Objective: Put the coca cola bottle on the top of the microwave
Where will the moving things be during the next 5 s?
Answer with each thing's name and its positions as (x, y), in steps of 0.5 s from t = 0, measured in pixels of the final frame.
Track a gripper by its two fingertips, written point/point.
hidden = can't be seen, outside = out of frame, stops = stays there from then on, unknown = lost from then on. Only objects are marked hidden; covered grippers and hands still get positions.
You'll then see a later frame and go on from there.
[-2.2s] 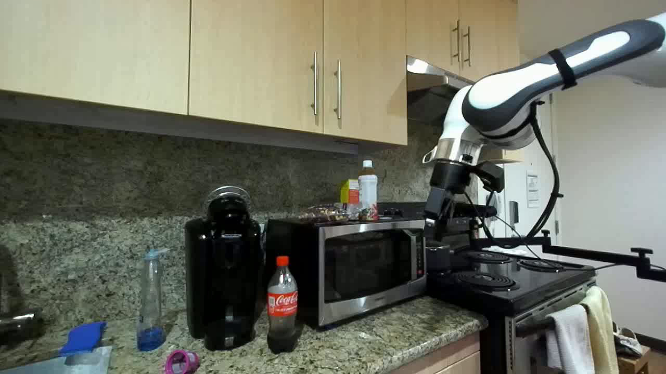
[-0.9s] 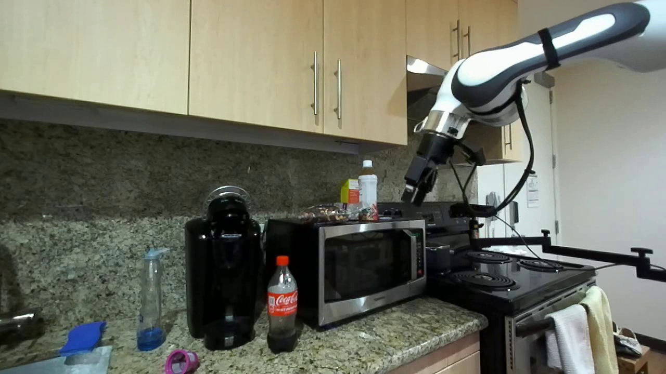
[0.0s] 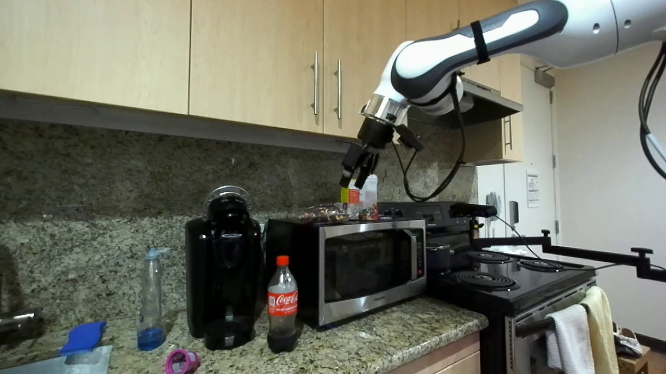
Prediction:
gripper: (357, 188)/(343, 187) (326, 214)/(312, 213) (302, 235)/(287, 240) (295, 237)/(280, 244) (292, 238)/(277, 245) (306, 227)/(289, 240) (305, 264)/(290, 283) (306, 306)/(292, 330) (296, 265)/(278, 283) (293, 243)/(274, 258) (292, 245)/(273, 260)

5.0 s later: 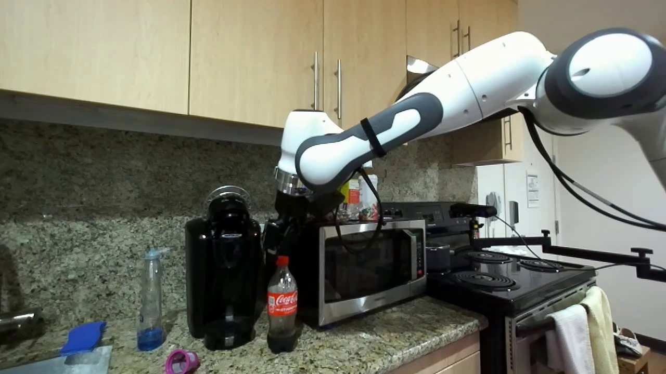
Coca-Cola bottle: (282, 306) (282, 306) (285, 302) (289, 282) (293, 235) (306, 193) (329, 168) (348, 167) (366, 160) (380, 157) (385, 163)
gripper: (292, 245)/(273, 260) (292, 252)/(277, 265) (288, 258)/(281, 265) (289, 244)/(282, 249) (296, 193)/(289, 196) (311, 148)/(304, 149) (335, 125)/(328, 125) (349, 130)/(341, 129) (356, 121)/(348, 121) (397, 122)/(388, 122) (404, 128)/(396, 128)

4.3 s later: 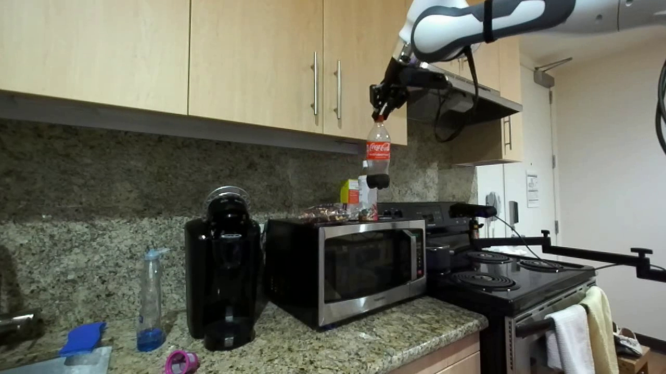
Coca-Cola bottle: (378, 155) (383, 161) (389, 167) (391, 171) (391, 174) (388, 182) (387, 188) stops
gripper: (384, 118)/(375, 118) (405, 128)/(397, 128) (400, 132)/(391, 132) (394, 141)/(386, 142) (397, 143)/(388, 143) (388, 152)/(380, 152) (390, 158)/(382, 158) (389, 160)/(381, 160) (391, 160)/(377, 160) (399, 142)/(376, 142) (422, 109)/(399, 112)

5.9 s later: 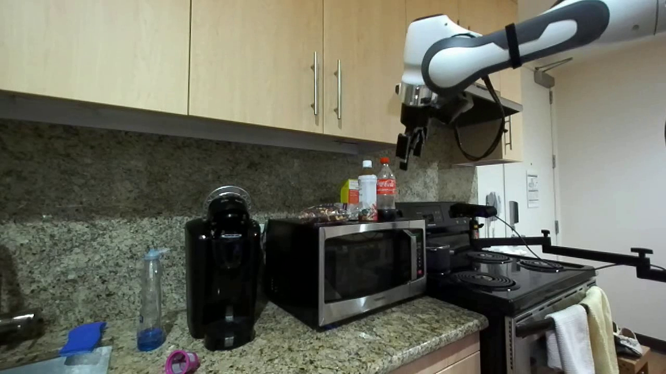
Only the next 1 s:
gripper: (417, 156)/(404, 168) (429, 206)/(425, 223) (433, 234)/(431, 252)

